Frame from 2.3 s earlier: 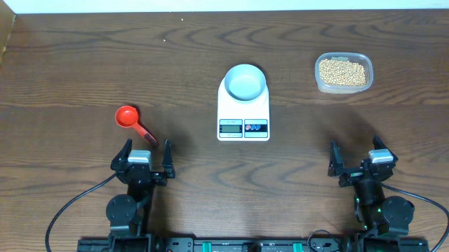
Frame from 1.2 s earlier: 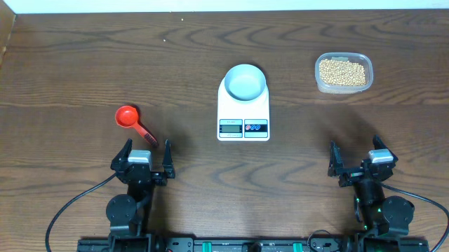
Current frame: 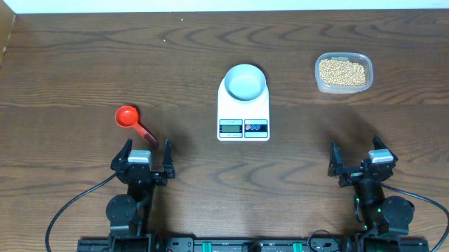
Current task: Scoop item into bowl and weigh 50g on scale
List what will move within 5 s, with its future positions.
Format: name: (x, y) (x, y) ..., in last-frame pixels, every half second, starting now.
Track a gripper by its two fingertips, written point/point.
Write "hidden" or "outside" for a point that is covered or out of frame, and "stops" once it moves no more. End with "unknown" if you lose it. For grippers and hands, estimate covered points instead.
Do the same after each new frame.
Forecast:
red measuring scoop: (133, 123) (133, 123) (133, 123) (133, 123) (133, 123) (133, 123) (133, 123) (133, 123) (136, 118) (145, 91) (182, 93)
robot's left gripper: (133, 139)/(168, 142) (133, 139)/(168, 142) (144, 137)/(178, 145) (148, 127)/(181, 137) (152, 103)/(183, 109) (142, 87)/(172, 90) (107, 106)/(129, 99) (113, 122)/(127, 116) (122, 118)/(123, 118) (126, 85)/(127, 84) (169, 88)/(170, 87)

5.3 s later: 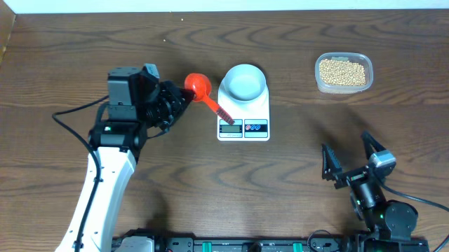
red measuring scoop: (205, 94) (218, 86) (221, 84) (225, 89) (230, 94) (237, 98) (243, 102) (244, 102) (259, 96) (290, 87) (313, 88)
robot's left gripper: (193, 93)/(193, 92) (206, 85)/(207, 84) (209, 85)/(210, 84) (212, 86)/(213, 85) (218, 101)/(219, 101) (227, 106)/(227, 105) (231, 108)/(232, 107) (231, 108)/(232, 107) (225, 121)/(239, 94) (213, 115)/(233, 94) (206, 112)/(234, 105)
robot's right gripper: (324, 145)/(359, 133) (312, 154)/(339, 132) (305, 125)/(317, 98) (273, 98)/(283, 94) (252, 108)/(264, 102) (247, 111)/(255, 107) (250, 109)/(254, 108) (252, 109)/(252, 109) (260, 103)/(260, 103) (302, 91)/(302, 91) (332, 111)/(332, 111)

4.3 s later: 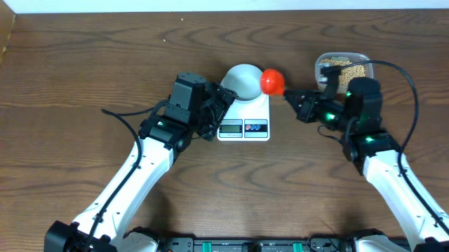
red measuring scoop: (281, 86) (304, 88) (327, 89) (350, 91) (354, 84) (358, 77) (360, 75) (358, 77) stops
robot's left gripper: (220, 118)/(235, 93) (208, 113)/(234, 100) (205, 110)/(234, 107) (207, 107)/(236, 105) (216, 105)/(234, 107) (235, 116)/(240, 117) (248, 128)/(250, 128) (249, 126)/(250, 126) (246, 122)/(247, 123) stops
robot's right gripper: (286, 93)/(286, 93) (324, 98)/(324, 98) (338, 110)/(338, 110) (350, 98)/(350, 98) (353, 95)/(353, 95) (359, 84)/(359, 84) (363, 80)/(363, 80) (359, 83)/(359, 83) stops

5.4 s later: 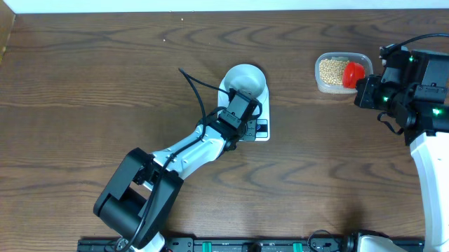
robot's left gripper: (246, 123)/(247, 123) (250, 126)/(251, 126) (248, 126)/(249, 126) (248, 126)/(249, 126) (249, 125)/(250, 125) (251, 105)/(253, 105) (246, 111)/(248, 112) (246, 122)/(248, 122) (251, 129)/(252, 129) (248, 125)/(249, 126) (248, 126)/(249, 126)

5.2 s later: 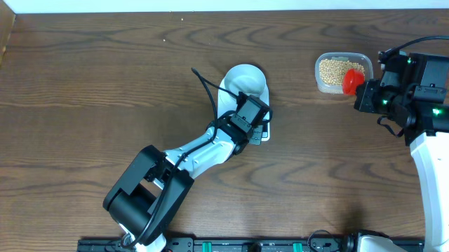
red measuring scoop: (356, 84) (356, 84) (356, 83) (357, 82) (357, 82) (357, 82) (357, 82) (356, 84) (361, 79) (359, 73) (353, 70)
robot's left gripper: (249, 126)/(250, 126) (251, 124)/(252, 124) (254, 109)/(255, 109) (232, 114)/(233, 114) (220, 118)/(222, 119) (211, 115)/(218, 118) (208, 114)/(219, 121) (199, 109)/(229, 126) stops
robot's right gripper: (358, 89)/(358, 89) (358, 89)/(358, 89) (359, 89)/(359, 89) (359, 88)/(359, 88) (359, 88)/(359, 88) (359, 88)/(359, 88) (359, 88)/(359, 88) (358, 89)/(358, 89) (359, 90)/(359, 90) (362, 69)/(362, 69) (349, 73)/(349, 73)

